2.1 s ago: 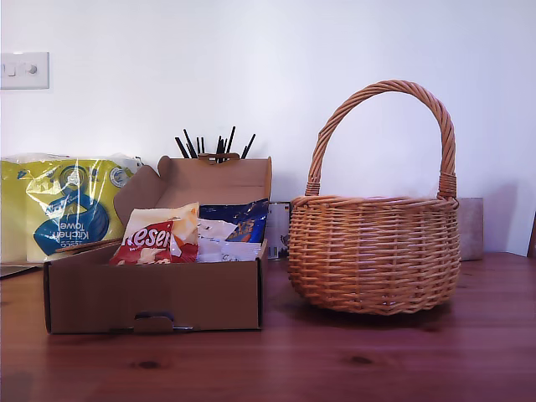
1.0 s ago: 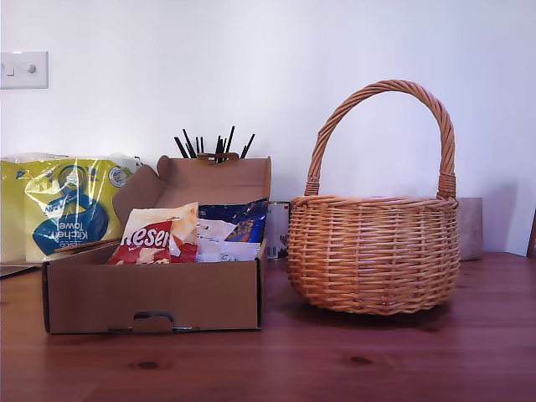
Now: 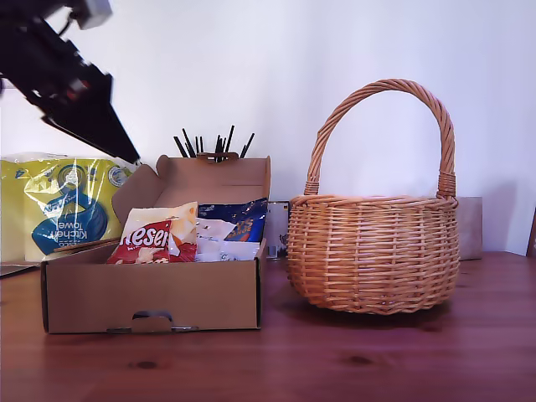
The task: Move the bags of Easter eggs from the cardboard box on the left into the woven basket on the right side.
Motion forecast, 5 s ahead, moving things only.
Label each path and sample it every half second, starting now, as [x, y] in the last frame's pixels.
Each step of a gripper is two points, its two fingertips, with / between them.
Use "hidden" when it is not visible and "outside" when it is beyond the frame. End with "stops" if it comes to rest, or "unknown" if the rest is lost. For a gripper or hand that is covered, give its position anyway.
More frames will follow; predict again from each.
red and cream Maltesers bag: [153, 247] [153, 247] [154, 247] [154, 247] [155, 247] [155, 216] [161, 165] [255, 97] [374, 114] [377, 153] [379, 179]
black robot gripper: [138, 160]/[134, 162] [164, 186]/[160, 188] [168, 211]/[160, 210] [169, 237]/[158, 233] [171, 262]/[155, 255] [172, 226]/[161, 221] [179, 168]/[172, 165] [270, 100]/[263, 99] [387, 114]/[379, 115] [385, 152]/[364, 155] [381, 172]/[351, 177]

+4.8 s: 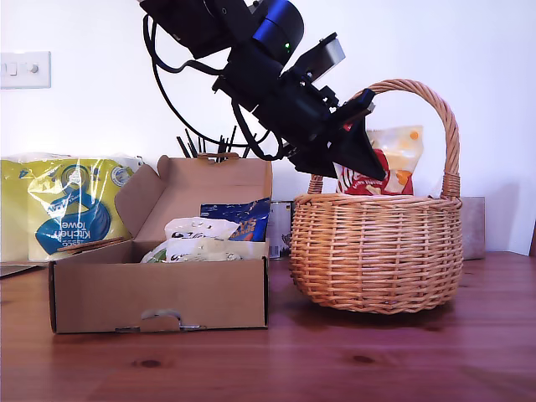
white Easter egg bag: [214, 267] [214, 267] [214, 267] [214, 267] [214, 267] [214, 267] [214, 267] [214, 267] [223, 270] [232, 272] [240, 275]
white and green Galaxy bag: [192, 248] [192, 248] [192, 248] [192, 248] [192, 248] [192, 248] [192, 248] [192, 248] [200, 252] [207, 256] [215, 260]
cardboard box: [168, 254] [168, 254] [168, 254] [168, 254] [168, 254] [168, 254] [168, 254] [168, 254] [178, 259] [187, 264] [197, 269]
black robot gripper: [384, 178]/[353, 183] [374, 159]/[345, 162] [341, 168]/[334, 170] [274, 144]/[268, 145] [223, 155]/[218, 157] [182, 188]/[177, 192] [198, 262]/[193, 265] [206, 249]/[202, 252] [222, 259]/[209, 258] [238, 268]/[216, 264] [255, 278]/[224, 270]

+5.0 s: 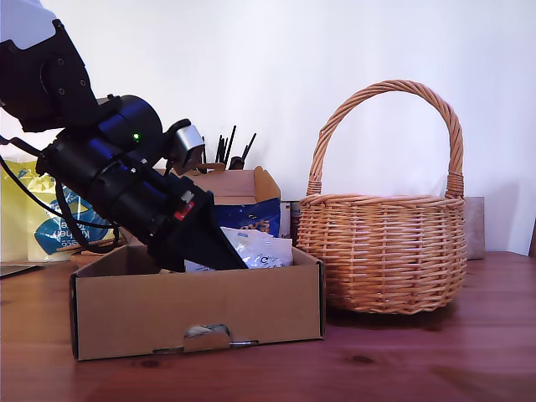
white Easter egg bag: [240, 275] [240, 268] [244, 202] [278, 137] [344, 155] [392, 178] [393, 219] [395, 228] stops
black robot gripper: [255, 278]/[224, 270] [245, 276]/[236, 273] [243, 199]/[236, 198] [270, 125]/[264, 126] [333, 143]/[326, 144] [389, 172]/[381, 173] [392, 176]/[362, 181] [373, 152]/[357, 155] [344, 107]/[338, 110] [282, 113]/[276, 116] [194, 145]/[180, 145]

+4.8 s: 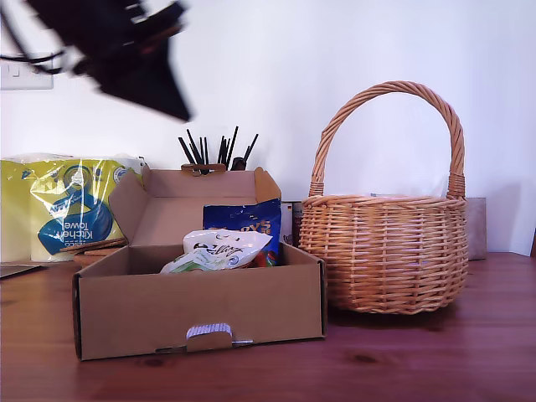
white and green Galaxy bag: [214, 262] [214, 262] [214, 262] [209, 266] [203, 263] [190, 229] [267, 162] [365, 85] [379, 153] [388, 191] [390, 208]
black robot gripper: [190, 117]/[184, 120] [200, 187]/[174, 184] [204, 257]/[159, 248] [204, 275]/[167, 269] [203, 280]/[175, 277] [196, 235]/[183, 235] [269, 165]/[259, 167] [362, 89]/[353, 93] [376, 155]/[366, 158] [383, 197]/[359, 200] [392, 188]/[360, 193]

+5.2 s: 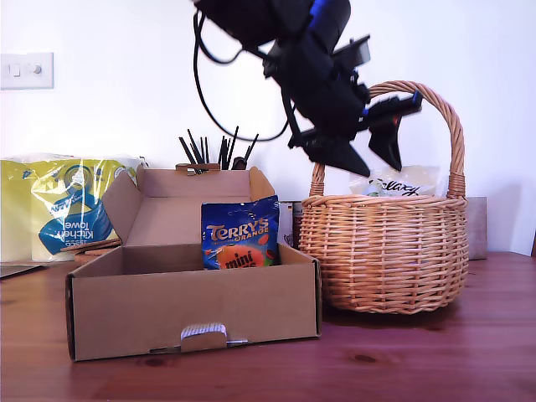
blue Terry's mini eggs bag: [240, 250] [240, 250] [240, 250] [240, 250] [240, 250] [240, 250] [239, 250] [238, 250] [238, 256] [238, 262] [239, 268]
cardboard box: [192, 270] [192, 270] [192, 270] [192, 270] [192, 270] [192, 270] [191, 270] [188, 270] [192, 276] [196, 282] [200, 288]
black robot gripper: [399, 170]/[368, 176] [390, 173]/[384, 176] [398, 134]/[392, 138] [295, 131]/[289, 135] [224, 109]/[219, 113] [223, 121]/[219, 124] [230, 161]/[224, 162] [230, 219]/[221, 217] [238, 236]/[225, 229] [247, 253]/[229, 242] [255, 270]/[233, 255]

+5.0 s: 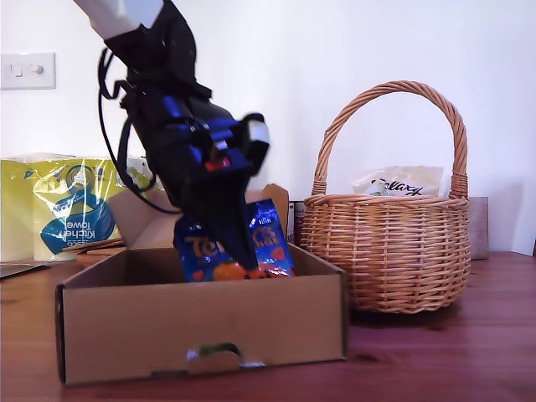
blue Terry's mini eggs bag: [239, 268] [253, 275] [251, 214] [294, 133] [345, 144] [377, 208] [368, 213] [370, 205] stops
cardboard box: [200, 288] [208, 299] [214, 303] [216, 303] [211, 304] [204, 306] [187, 307] stops
black robot gripper: [255, 270]/[233, 255] [256, 284]/[245, 274] [247, 219]/[239, 213] [291, 136]/[283, 133] [343, 150]/[333, 150] [374, 214]/[361, 217] [386, 211]/[350, 220] [348, 118]/[316, 130] [283, 74]/[270, 80] [144, 54]/[138, 57] [28, 43]/[23, 47]

